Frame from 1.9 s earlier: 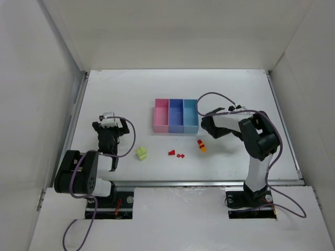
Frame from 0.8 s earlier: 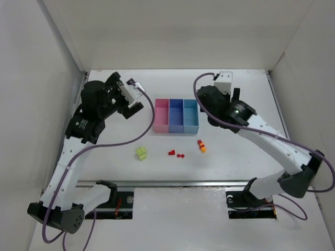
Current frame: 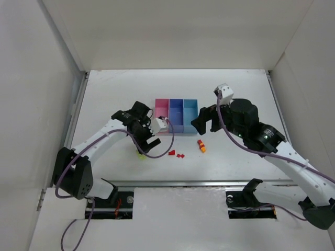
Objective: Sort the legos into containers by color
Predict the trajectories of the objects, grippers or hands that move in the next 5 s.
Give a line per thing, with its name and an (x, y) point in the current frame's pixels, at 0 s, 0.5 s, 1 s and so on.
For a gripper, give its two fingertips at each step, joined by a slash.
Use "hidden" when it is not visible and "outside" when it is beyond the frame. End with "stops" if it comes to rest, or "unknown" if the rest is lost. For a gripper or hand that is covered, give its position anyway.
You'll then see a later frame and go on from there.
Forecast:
large lime green lego: (141, 152) hidden hidden (142, 153) (152, 137) (165, 113) (170, 104) stops
small lime green lego: (143, 157) (143, 157) (143, 157) (143, 157) (154, 142) (167, 119) (173, 110) (174, 109) (174, 108) (174, 108) (178, 107)
robot's left gripper: (141, 136)/(147, 152) (140, 142)/(147, 155) (139, 146)/(144, 156) (140, 150)/(143, 155) (148, 133)/(151, 137) (162, 109)/(166, 114) (167, 104)/(171, 108) stops
robot's right gripper: (191, 121)/(207, 113) (193, 116)/(210, 109) (195, 114)/(211, 108) (195, 115)/(212, 108) (190, 113)/(206, 107) (188, 106)/(202, 101) (175, 112)/(182, 109) (171, 114)/(177, 112) (171, 111)/(175, 110) (174, 110)/(174, 109) (180, 107)/(180, 107)

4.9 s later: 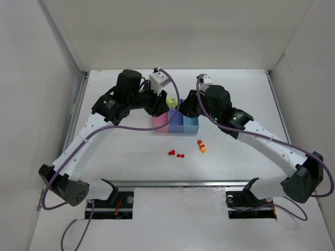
large lime green lego: (170, 102) (166, 103) (165, 103) (182, 106) (194, 108) (192, 114) (191, 119) stops
small lime green lego: (176, 105) (186, 114) (191, 123) stops
robot's left gripper: (166, 104)/(169, 108) (161, 103)/(165, 107) (161, 105)/(165, 109) (178, 106)/(182, 110) (189, 111)/(193, 114) (188, 107)/(194, 111) (184, 101)/(193, 107) (157, 82)/(170, 88) (160, 124)/(168, 139) (172, 151)/(170, 165) (174, 147)/(173, 158)
robot's right gripper: (177, 107)/(177, 107) (192, 111)/(192, 111) (187, 112)/(196, 112) (223, 93)/(232, 97) (231, 104)/(241, 108) (231, 105)/(241, 109) (220, 114)/(237, 116) (196, 144)/(209, 139) (194, 138)/(209, 135) (212, 124)/(228, 127) (213, 124)/(228, 127)

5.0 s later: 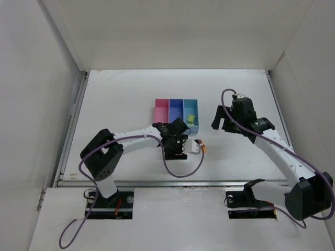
robot's left gripper: (175, 148)/(174, 159) (175, 149)/(174, 156) (172, 151)/(172, 154) (177, 100)/(179, 103) (176, 109)/(179, 111) (174, 108)/(181, 113) (146, 83)/(159, 89) (114, 90)/(131, 93) (107, 93)/(124, 95) stops
robot's right gripper: (212, 125)/(228, 127) (212, 126)/(228, 128) (212, 127)/(228, 129) (210, 127)/(225, 129) (209, 124)/(225, 126) (209, 124)/(225, 126) (188, 142)/(201, 139) (181, 154)/(189, 149) (180, 159)/(187, 153) (181, 155)/(183, 153) (182, 153)/(183, 153)

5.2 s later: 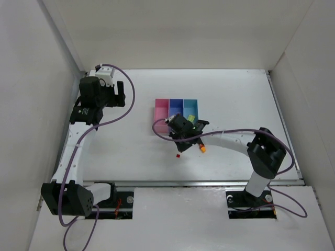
robot's right gripper: (180, 149)/(181, 148) (175, 105)/(177, 105) (173, 115)/(181, 112) (171, 114)/(181, 110) (179, 147)/(190, 144) (174, 150)/(184, 152) (173, 152)/(181, 154) (174, 153)/(180, 155) (174, 157)/(179, 158) stops

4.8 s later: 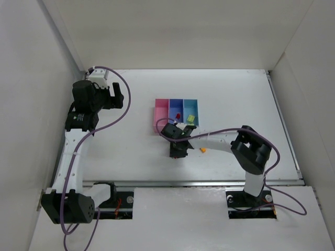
small red lego: (175, 157) (175, 156) (195, 154) (200, 154) (200, 154) hidden (200, 154) (199, 153) (191, 137) hidden (178, 121)
robot's right gripper: (173, 156)/(177, 156) (175, 156)/(177, 156) (178, 149)/(178, 149) (179, 138)/(181, 138) (202, 147)/(214, 147) (199, 157)/(208, 156) (197, 153)/(203, 153) (198, 152)/(200, 152) (192, 138)/(194, 138) (171, 108)/(173, 108) (173, 112)/(181, 111)

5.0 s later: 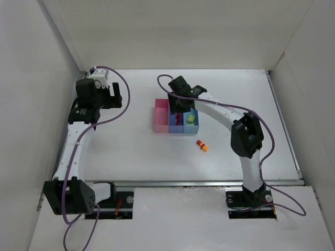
red and orange lego stack: (202, 145) (202, 145) (202, 145) (202, 145) (202, 145) (202, 146) (202, 146) (202, 146) (203, 145) (198, 117) (192, 113)
robot's left gripper: (104, 97)/(121, 97) (103, 97)/(120, 97) (103, 96)/(120, 97) (102, 95)/(120, 96) (102, 95)/(120, 96) (102, 95)/(120, 96) (102, 95)/(120, 96) (102, 95)/(120, 96) (103, 95)/(121, 96) (142, 86)/(154, 99) (179, 95)/(184, 112)
robot's right gripper: (173, 113)/(181, 111) (182, 115)/(193, 112) (200, 141)/(212, 139) (199, 145)/(210, 142) (200, 144)/(206, 143) (196, 144)/(206, 142) (198, 150)/(206, 148) (201, 150)/(204, 149) (202, 149)/(205, 148) (197, 125)/(199, 123) (191, 121)/(193, 119)

